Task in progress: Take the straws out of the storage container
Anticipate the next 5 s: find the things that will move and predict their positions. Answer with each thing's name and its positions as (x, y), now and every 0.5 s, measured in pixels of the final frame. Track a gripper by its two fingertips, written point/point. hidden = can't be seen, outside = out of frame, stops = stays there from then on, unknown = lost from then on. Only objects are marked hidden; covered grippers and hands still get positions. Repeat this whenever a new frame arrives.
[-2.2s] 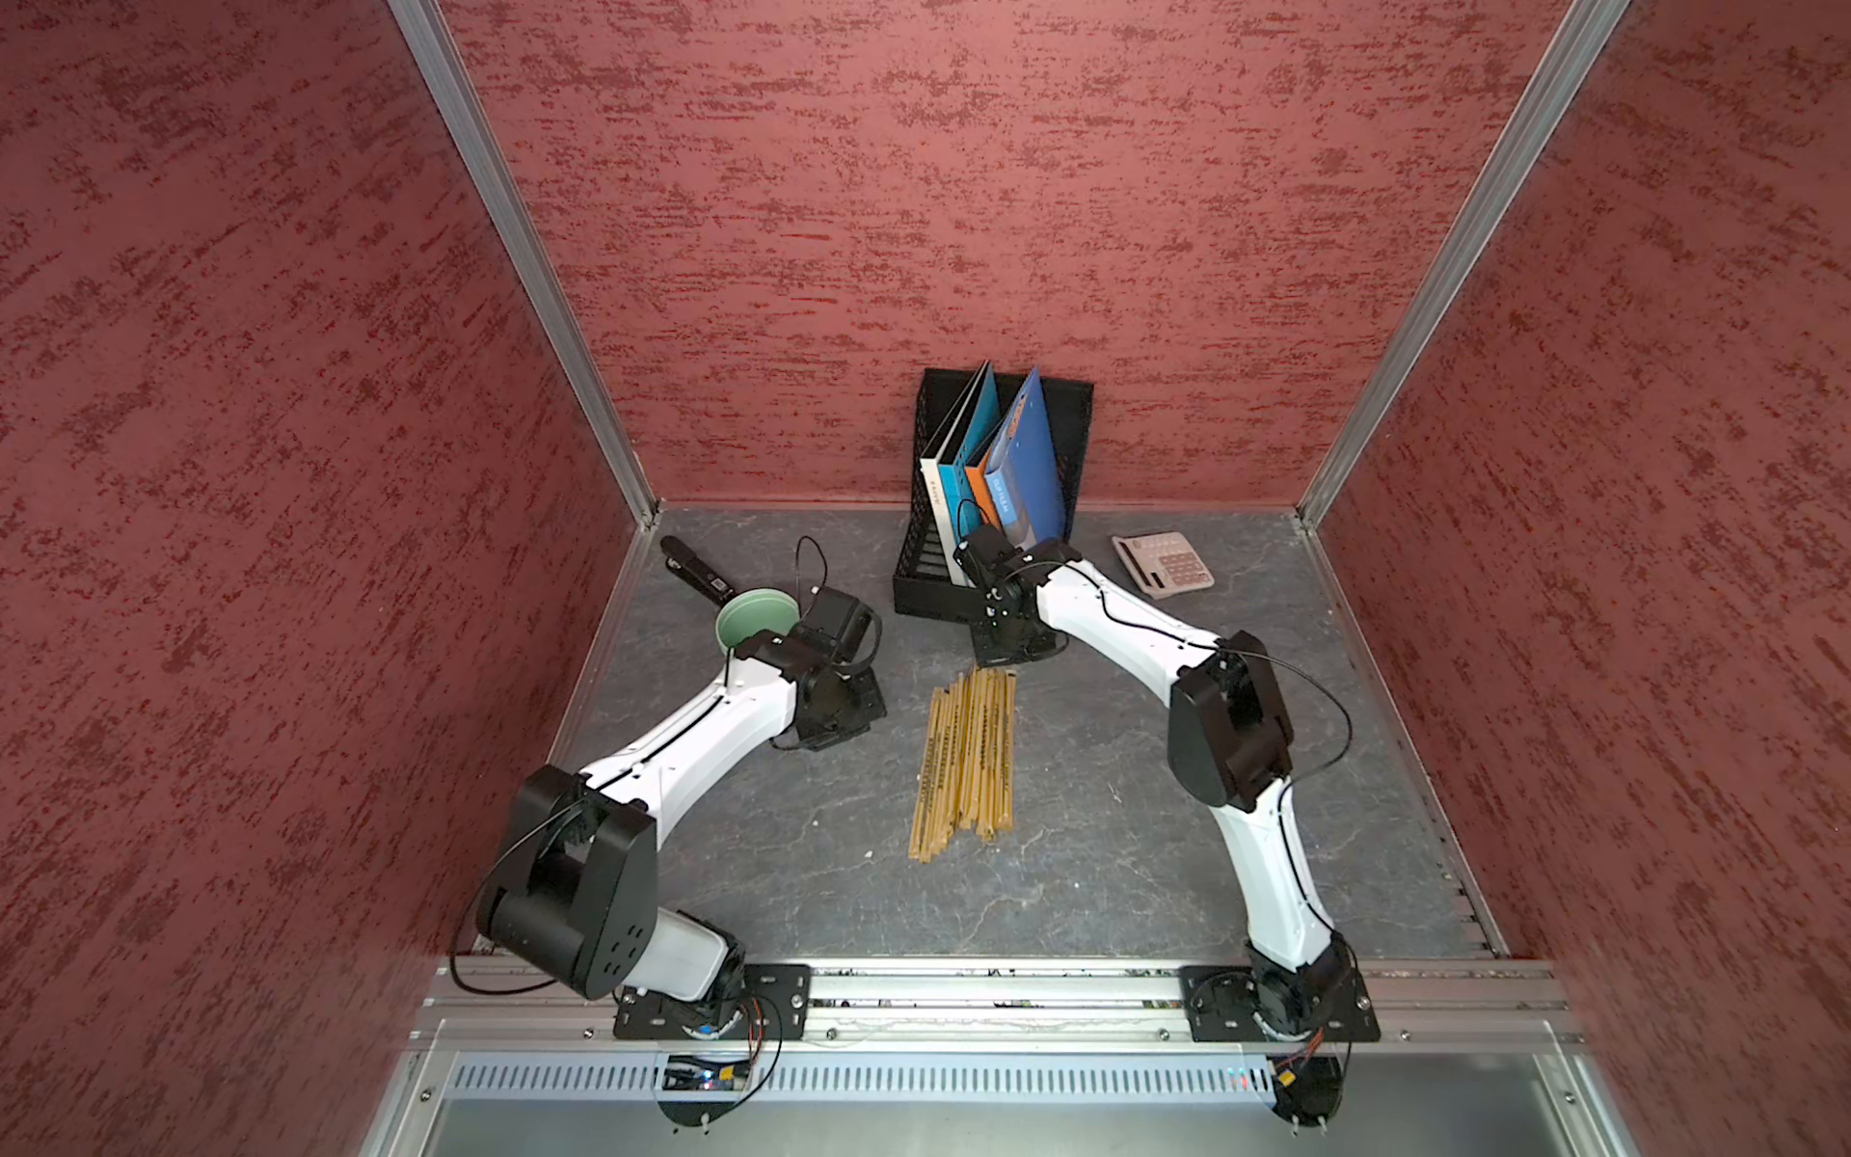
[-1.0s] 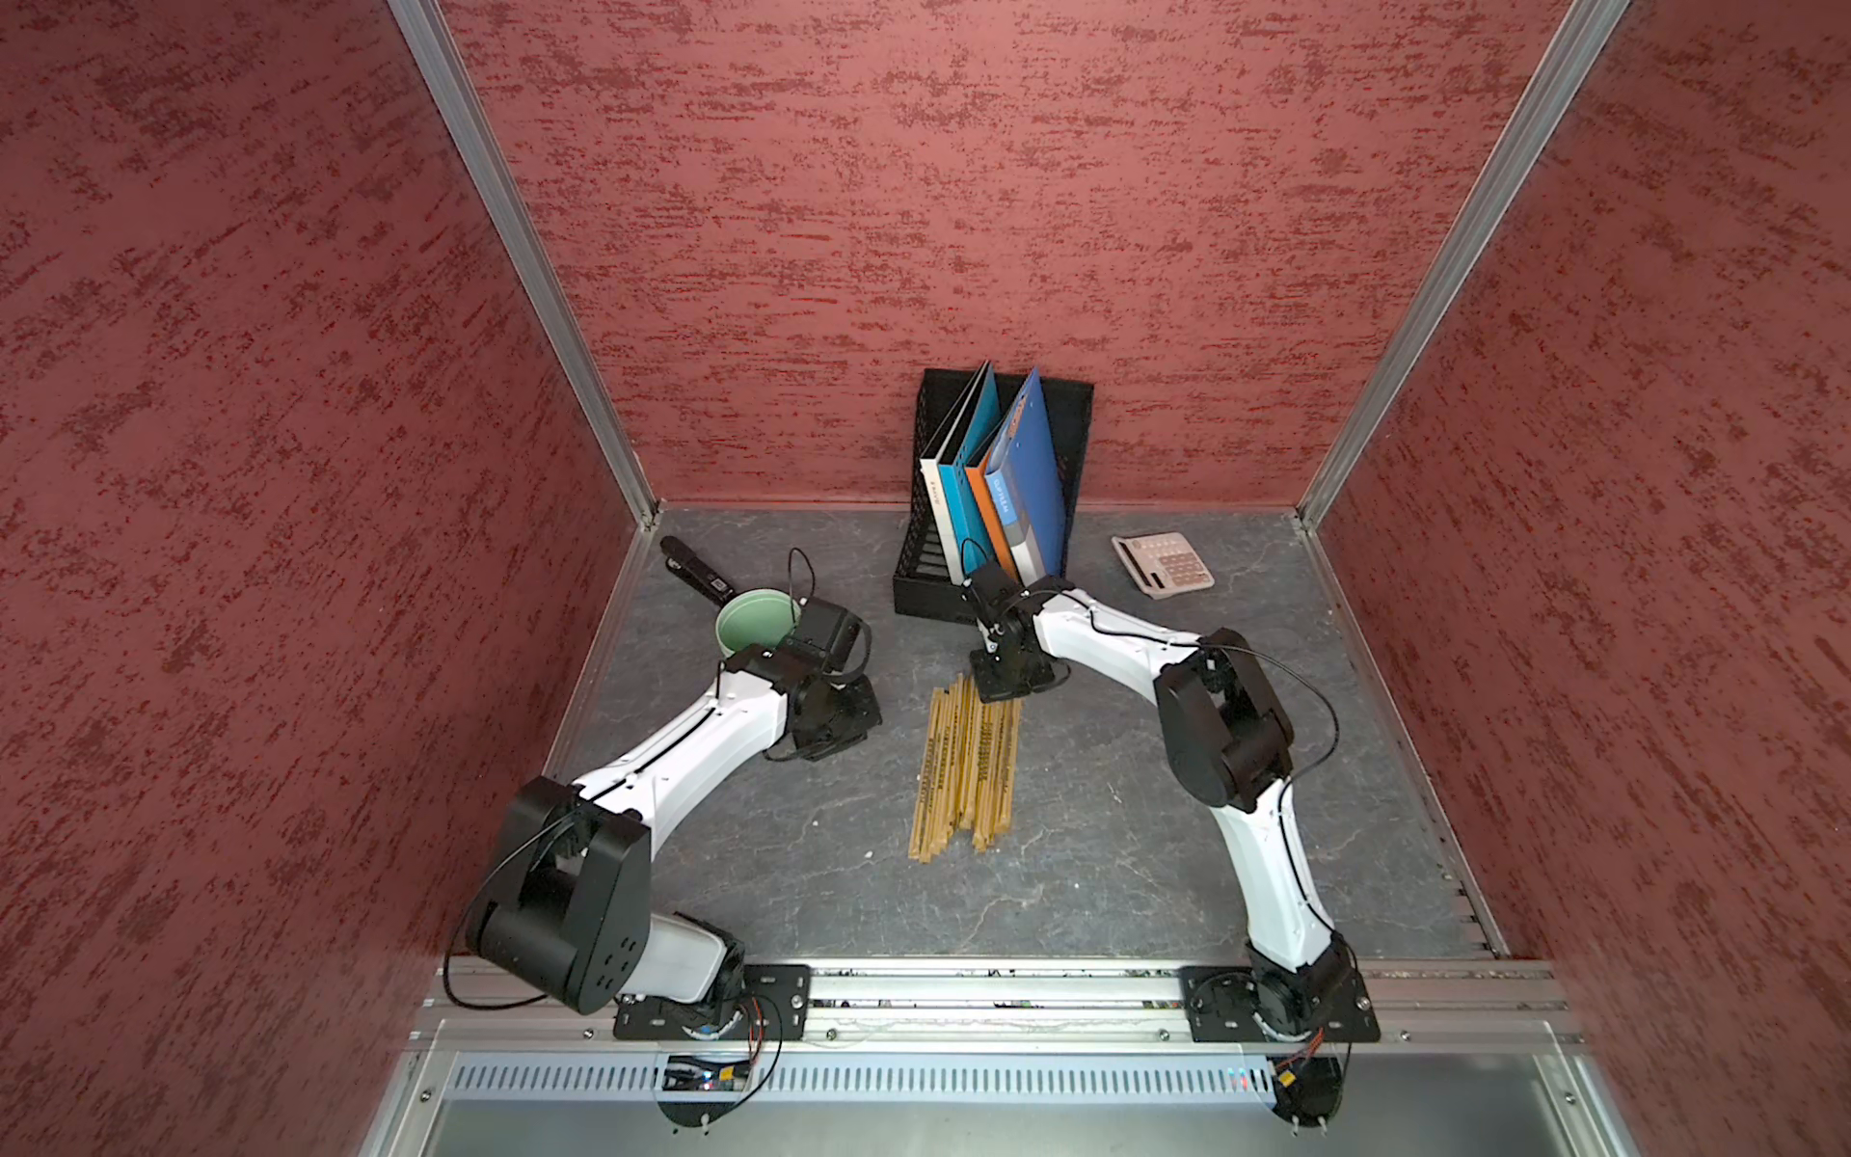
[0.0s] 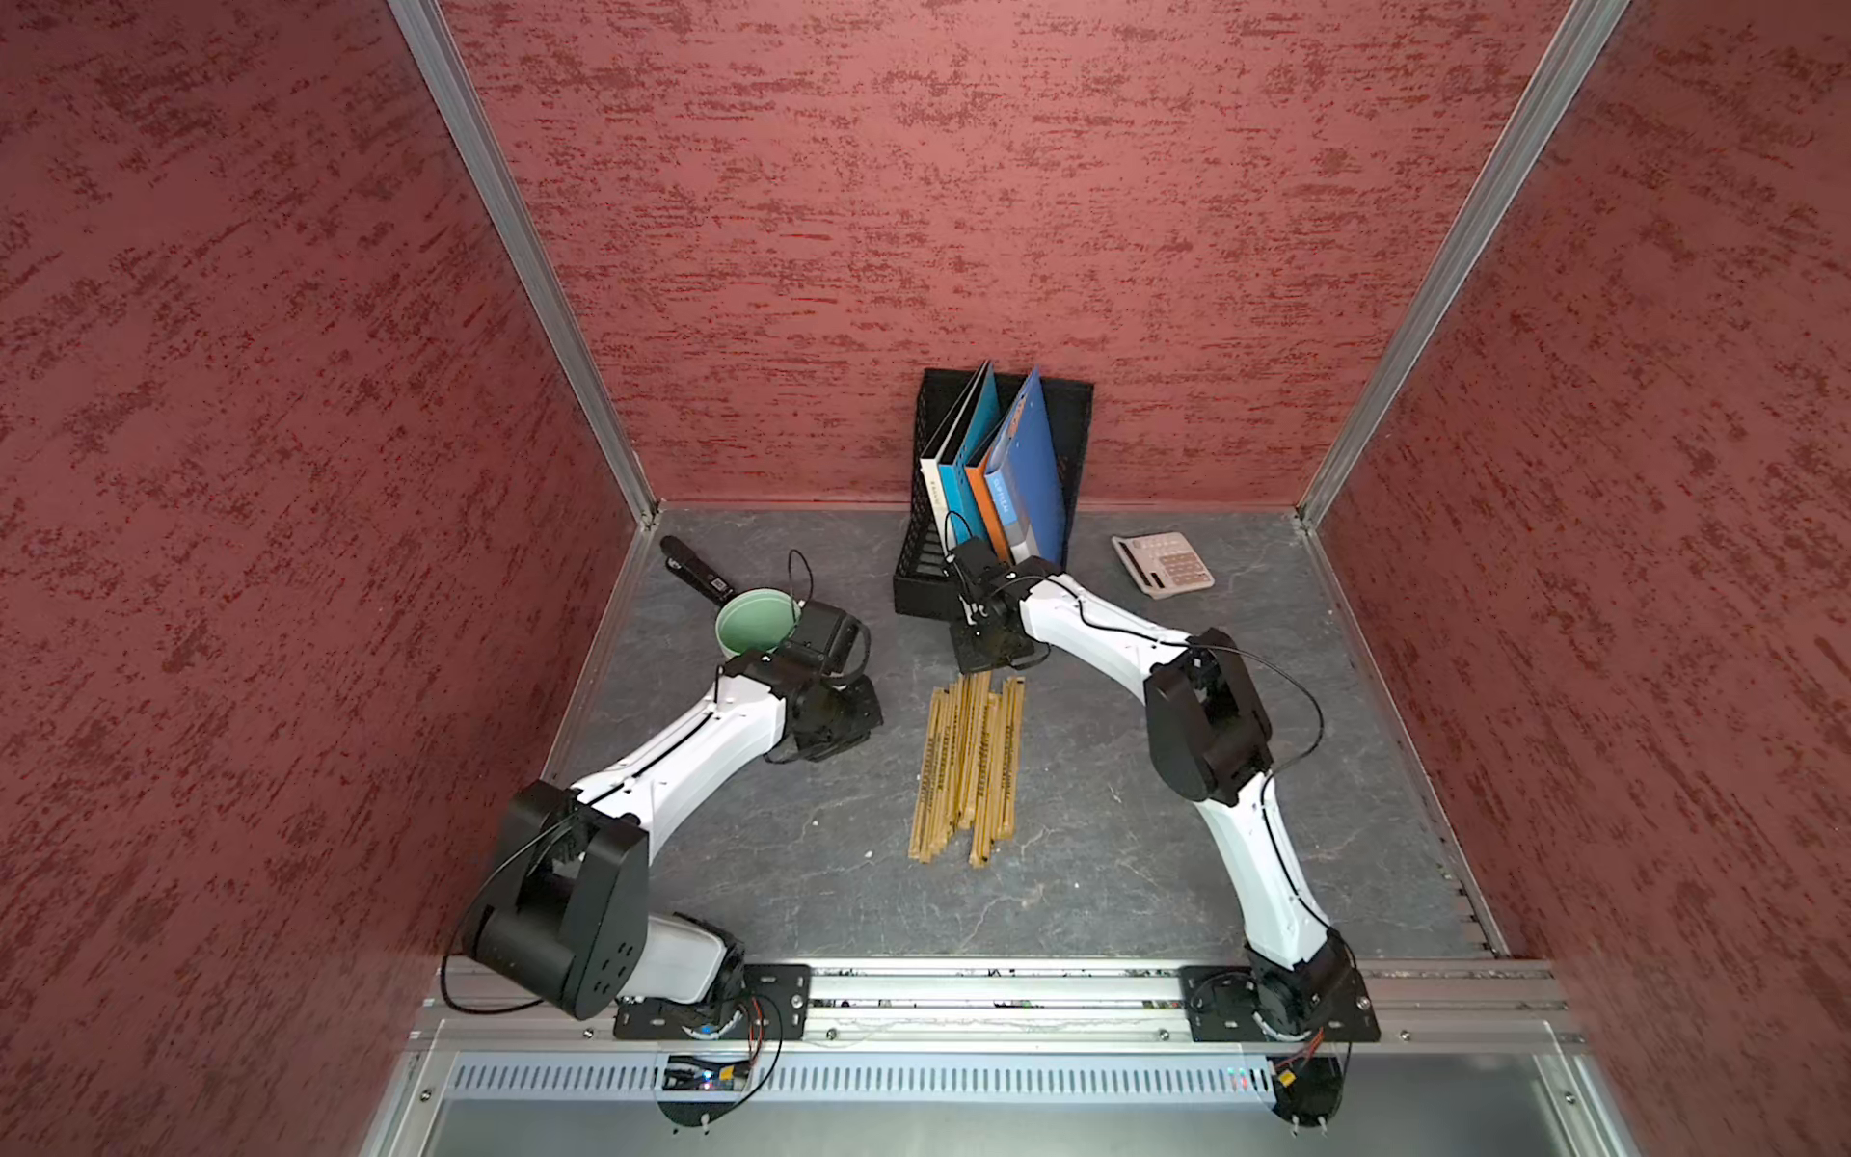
left gripper: (856, 740)/(879, 717) (859, 740)/(882, 717) (859, 740)/(882, 717) (861, 740)/(882, 717) (875, 743)/(891, 722) (922, 754)/(936, 738) (933, 765)/(945, 751) (926, 772)/(937, 757) (917, 769)/(928, 755) (940, 755)/(954, 740) (949, 772)/(960, 758)
right gripper: (972, 674)/(954, 657) (975, 677)/(957, 660) (972, 687)/(955, 669) (972, 714)/(954, 695) (982, 738)/(967, 720) (995, 784)/(982, 766) (1010, 795)/(998, 779) stops

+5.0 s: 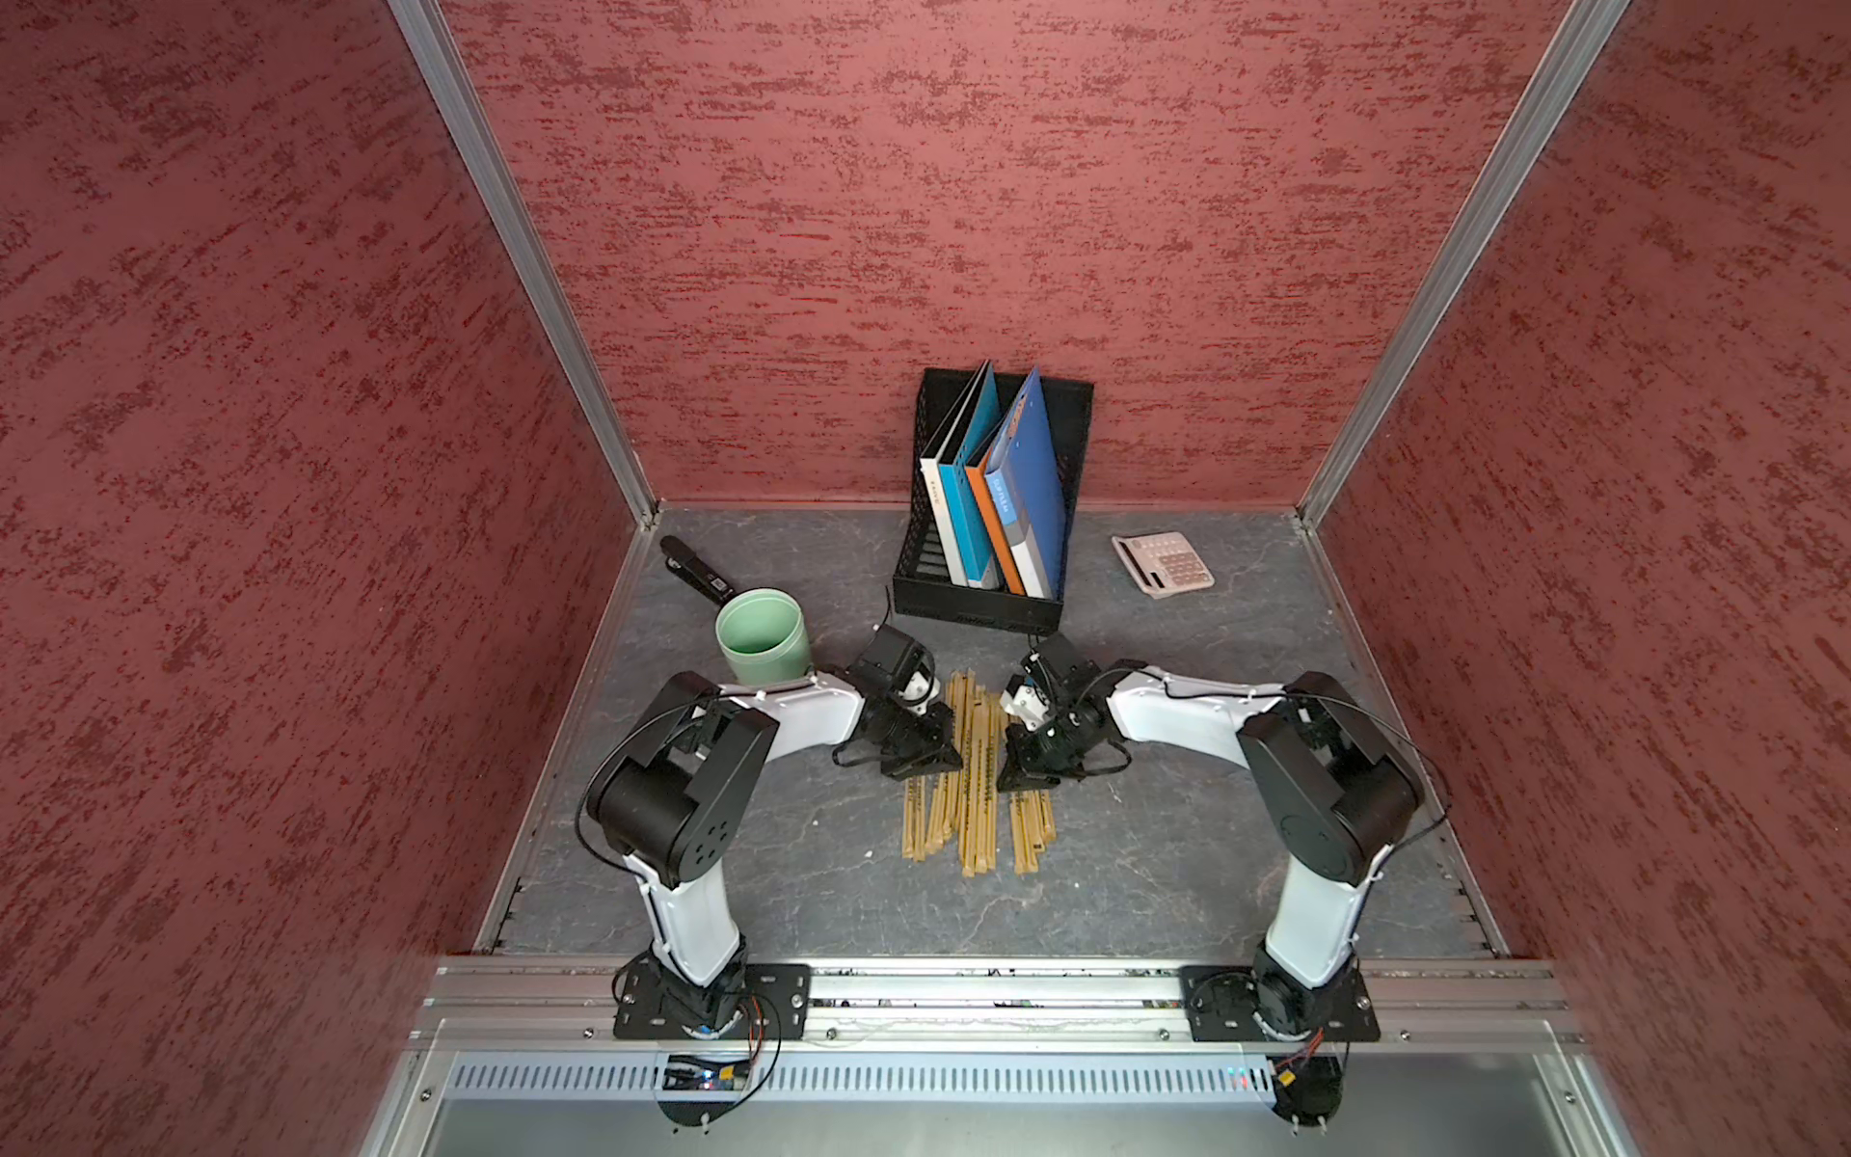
left gripper: (949, 772)/(960, 758) (952, 761)/(963, 746) (952, 767)/(963, 752) (948, 760)/(960, 748) (933, 746)/(947, 733) (904, 730)/(921, 714) (881, 725)/(898, 708) (863, 716)/(881, 696) (815, 709)/(836, 686) (777, 709)/(802, 688) (769, 709)/(795, 691)
right gripper: (1009, 793)/(998, 781) (1006, 778)/(992, 767) (1015, 787)/(1004, 775) (1012, 787)/(1001, 778) (1006, 777)/(993, 768) (991, 768)/(976, 758) (977, 772)/(963, 760) (976, 748)/(962, 734) (1049, 706)/(1034, 670) (1150, 697)/(1137, 652) (1205, 700)/(1193, 661)

